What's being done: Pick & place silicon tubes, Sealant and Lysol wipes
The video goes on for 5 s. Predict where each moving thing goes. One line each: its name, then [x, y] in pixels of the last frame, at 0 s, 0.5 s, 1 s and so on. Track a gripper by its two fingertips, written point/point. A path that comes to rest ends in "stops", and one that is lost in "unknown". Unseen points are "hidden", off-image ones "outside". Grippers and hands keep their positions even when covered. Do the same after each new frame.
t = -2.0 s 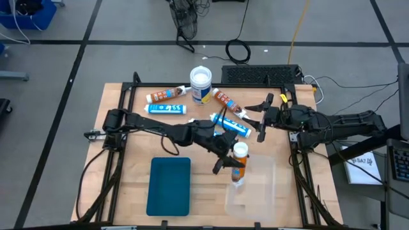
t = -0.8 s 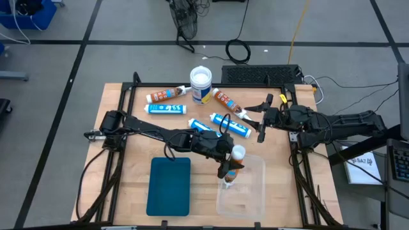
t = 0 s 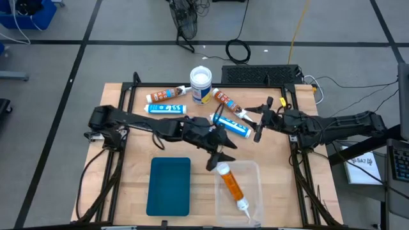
robot's left gripper: [237, 147]/[235, 158] [219, 136]/[218, 147] [202, 128]/[203, 138] [200, 129]/[201, 138] [203, 131]/[203, 140] stops
robot's right gripper: [241, 118]/[244, 109] [243, 110]/[247, 104] [235, 106]/[240, 98] [236, 111]/[240, 102] [237, 113]/[242, 105] [245, 93]/[250, 85] [250, 101]/[254, 94] [243, 114]/[246, 109] [238, 115]/[241, 109] [234, 119]/[237, 112] [243, 108]/[246, 101]

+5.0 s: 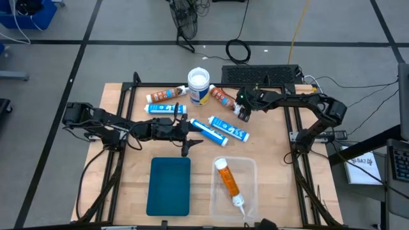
robot's right gripper: [243, 108]/[246, 101] [244, 95]/[249, 89] [239, 99]/[241, 93] [237, 93]/[240, 86] [260, 57]/[266, 53] [258, 67]/[258, 67] [266, 68]/[266, 68] [245, 79]/[245, 79] [234, 91]/[234, 91] [232, 100]/[233, 96] [234, 111]/[238, 104]

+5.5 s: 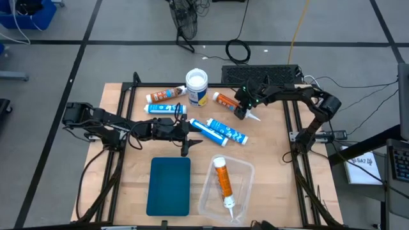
orange sealant tube: [233, 106] [239, 106] [242, 107] [238, 107] [237, 110] [236, 112] [235, 125] [252, 165] [250, 217] [241, 229] hidden
robot's right gripper: [244, 121]/[248, 116] [247, 123]/[250, 118] [242, 110]/[247, 104] [237, 113]/[240, 107] [236, 119]/[240, 112] [236, 119]/[240, 112] [234, 136]/[234, 127] [250, 175]/[243, 166] [247, 221]/[241, 210] outside [214, 210]/[215, 197]

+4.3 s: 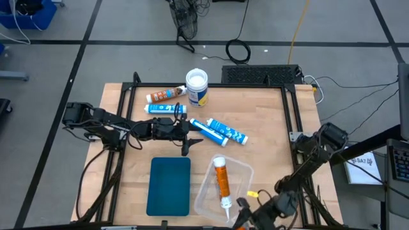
orange sealant tube: [241, 229] hidden [210, 190] [219, 194] [217, 189] [222, 195] [232, 206] stops
robot's right gripper: outside outside [209, 193]/[212, 182] [220, 195]/[222, 185] [221, 192]/[223, 180] [220, 191]/[223, 176] [224, 193]/[227, 177] outside/[237, 217] outside [244, 228]/[243, 218] [253, 203]/[253, 202]

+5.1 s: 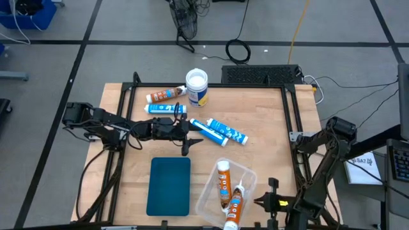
orange sealant tube: [225, 188] [223, 189] [218, 189] [213, 188] [215, 187] [220, 181] [226, 174] [228, 172] stops
orange sealant tube: [235, 206] [234, 206] [232, 205] [229, 204] [230, 203] [234, 198] [239, 192] stops
clear plastic bin: [226, 194] [224, 194] [221, 194] [217, 194] [218, 192] [223, 186] [229, 180] [231, 177] stops
robot's right gripper: [253, 199]/[253, 199] [249, 176]/[249, 176] [244, 159]/[244, 159] [242, 149]/[242, 149] [230, 169]/[230, 169] [230, 173]/[230, 173] [248, 157]/[248, 157] [241, 158]/[241, 158] [238, 143]/[238, 143] [242, 135]/[242, 135] [244, 142]/[244, 141]

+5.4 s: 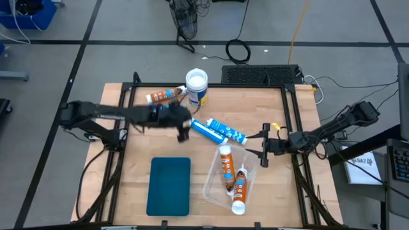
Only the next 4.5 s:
robot's left gripper: [189, 114]/[192, 123] [163, 87]/[168, 94] [160, 91]/[165, 98] [163, 95]/[166, 102] [153, 86]/[156, 93] [153, 89]/[156, 96] [155, 97]/[157, 104] [156, 100]/[159, 106] [154, 98]/[157, 103] [158, 93]/[158, 94]

